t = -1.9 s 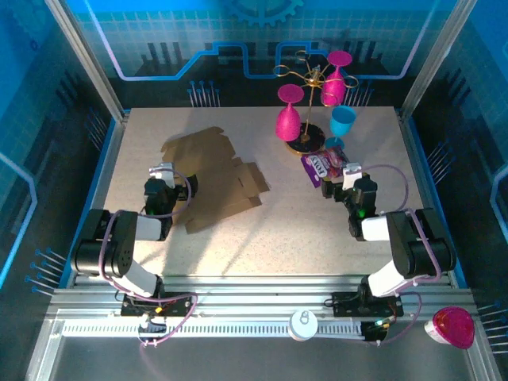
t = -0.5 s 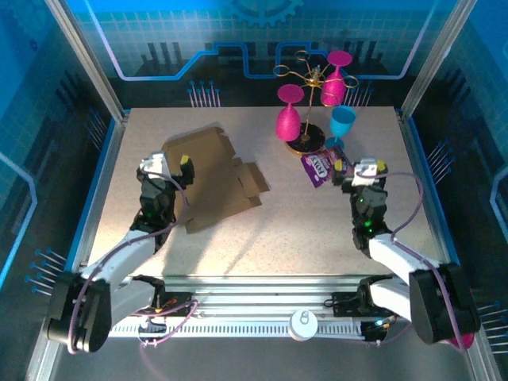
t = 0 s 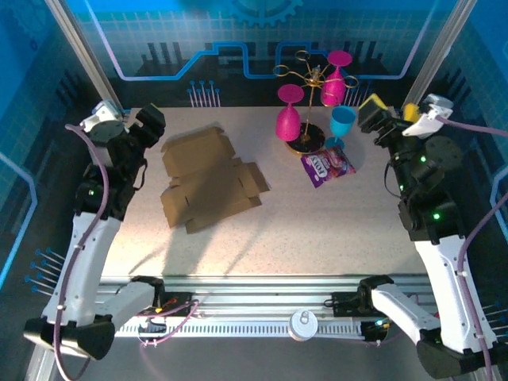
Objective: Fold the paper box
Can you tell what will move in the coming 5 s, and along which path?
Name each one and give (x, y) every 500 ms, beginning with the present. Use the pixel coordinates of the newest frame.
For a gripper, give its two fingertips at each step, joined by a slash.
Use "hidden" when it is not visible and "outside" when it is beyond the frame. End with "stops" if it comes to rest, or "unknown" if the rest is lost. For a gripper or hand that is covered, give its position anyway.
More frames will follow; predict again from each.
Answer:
brown cardboard box: (210, 182) (210, 182) (210, 183) (227, 187) (227, 187) (227, 187) (225, 175) (224, 163) (225, 153) (231, 149) (245, 150)
robot's left gripper: (135, 127)/(154, 110) (182, 179)/(186, 176) (193, 202)/(196, 200) (209, 203)/(215, 199) (177, 193)/(184, 186) (184, 202)/(191, 195) (184, 197)/(191, 189) (188, 209)/(194, 189) (199, 194)/(199, 171) (183, 165)/(180, 154) (162, 170)/(163, 144)
robot's right gripper: (372, 97)/(405, 106) (285, 198)/(302, 206) (252, 212)/(261, 222) (249, 208)/(256, 219) (255, 208)/(263, 221) (254, 208)/(260, 220) (253, 208)/(253, 209) (244, 176)/(244, 176) (242, 169)/(242, 169) (243, 154)/(243, 154) (255, 139)/(255, 139)

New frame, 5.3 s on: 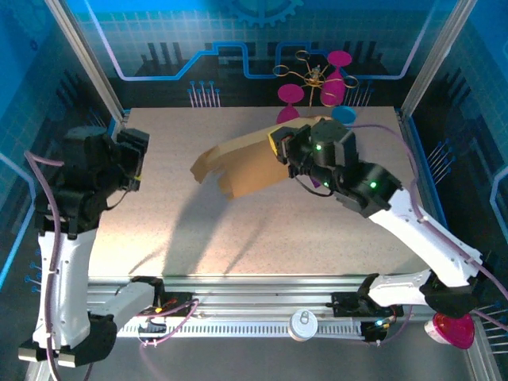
brown cardboard box: (258, 157) (254, 184) (253, 184) (252, 184) (249, 187) (252, 186) (263, 180) stops
robot's left gripper: (140, 166)/(146, 140) (181, 144)/(187, 129) (204, 151)/(211, 140) (205, 160)/(214, 149) (217, 155)/(221, 150) (199, 157)/(211, 139) (189, 186)/(190, 184) (221, 176)/(221, 175) (222, 178)/(222, 173) (226, 177)/(225, 171) (229, 178)/(231, 169)
robot's right gripper: (272, 135)/(272, 135) (249, 153)/(249, 153) (253, 145)/(253, 145) (253, 145)/(253, 145) (253, 146)/(253, 146) (266, 146)/(266, 146) (276, 140)/(276, 140) (276, 139)/(276, 139) (279, 136)/(279, 136) (277, 136)/(277, 137) (280, 133)/(280, 133)

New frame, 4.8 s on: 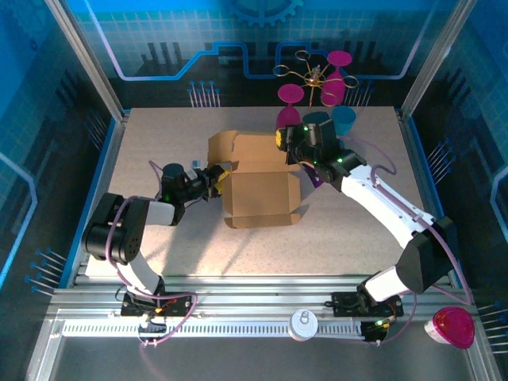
brown cardboard box: (260, 177) (266, 177) (263, 183) (261, 177) (262, 185) (262, 188) (262, 195) (262, 201) (261, 198) stops
robot's left gripper: (229, 180)/(229, 171) (232, 185)/(235, 178) (224, 196)/(231, 186) (205, 195)/(211, 188) (199, 162)/(204, 158) (206, 170)/(221, 172) (207, 175)/(220, 176) (208, 185)/(220, 186) (215, 188)/(215, 188) (207, 186)/(208, 186) (216, 190)/(227, 185)
robot's right gripper: (278, 135)/(278, 136) (280, 135)/(280, 135) (280, 136)/(280, 136) (277, 141)/(277, 141) (274, 146)/(274, 146) (272, 149)/(272, 150) (265, 155)/(265, 155) (261, 160)/(261, 160) (259, 155)/(259, 155) (253, 159)/(253, 159) (257, 164)/(257, 164)

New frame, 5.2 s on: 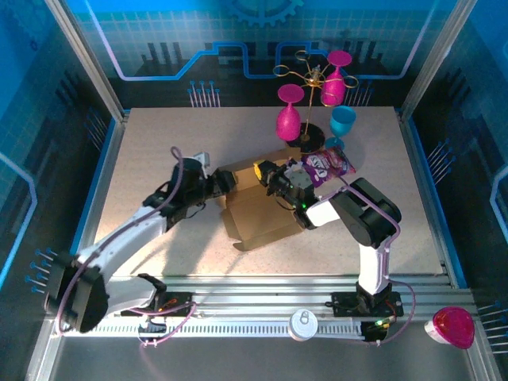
robot's left gripper: (218, 184)/(232, 178) (188, 191)/(194, 189) (204, 194)/(212, 194) (211, 193)/(222, 195) (214, 188)/(226, 192) (219, 189)/(231, 192) (220, 188)/(230, 189) (221, 186)/(230, 187) (224, 182)/(228, 182) (223, 180)/(224, 180) (221, 178)/(222, 178)
robot's right gripper: (256, 164)/(256, 164) (255, 164)/(255, 164) (253, 164)/(253, 164) (253, 164)/(253, 164) (254, 163)/(253, 163) (253, 162)/(253, 163) (253, 162)/(253, 162) (254, 161)/(254, 161) (256, 159)/(256, 159) (256, 157)/(256, 157) (262, 147)/(261, 158)

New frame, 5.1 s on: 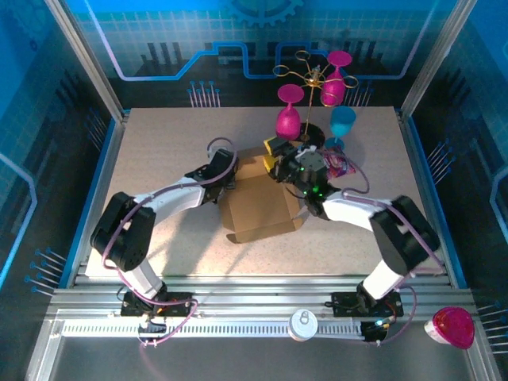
brown cardboard box: (259, 193) (260, 183) (260, 181) (261, 183) (262, 185) (262, 185) (262, 183) (259, 177) (259, 178) (257, 175) (254, 178)
robot's left gripper: (220, 175)/(221, 175) (217, 161)/(218, 161) (221, 160)/(223, 160) (222, 163)/(223, 163) (222, 161)/(224, 161) (224, 161)/(225, 161) (223, 157)/(224, 158) (219, 153)/(220, 153) (218, 154)/(219, 154) stops
robot's right gripper: (267, 142)/(266, 155) (315, 122)/(318, 132) (294, 120)/(299, 127) (285, 126)/(292, 134) (292, 132)/(300, 141) (283, 133)/(289, 140) (285, 129)/(292, 139) (301, 160)/(309, 168) (295, 162)/(302, 168) (292, 159)/(293, 160) (281, 160)/(281, 160)

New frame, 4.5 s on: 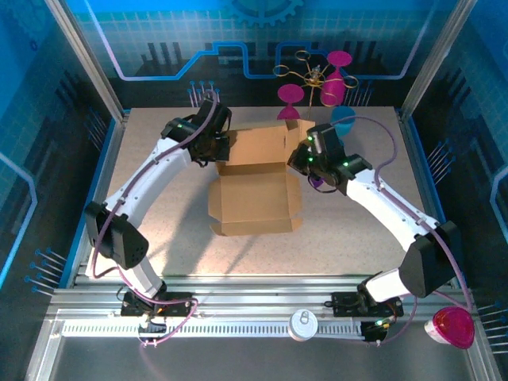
robot's right gripper: (292, 159)/(293, 160) (280, 160)/(281, 160) (270, 160)/(277, 159) (303, 117)/(320, 116) (315, 128)/(321, 130) (308, 128)/(320, 125) (298, 129)/(305, 126) (278, 129)/(278, 129) (236, 132)/(253, 114) (302, 104)/(312, 99) (302, 128)/(306, 128)

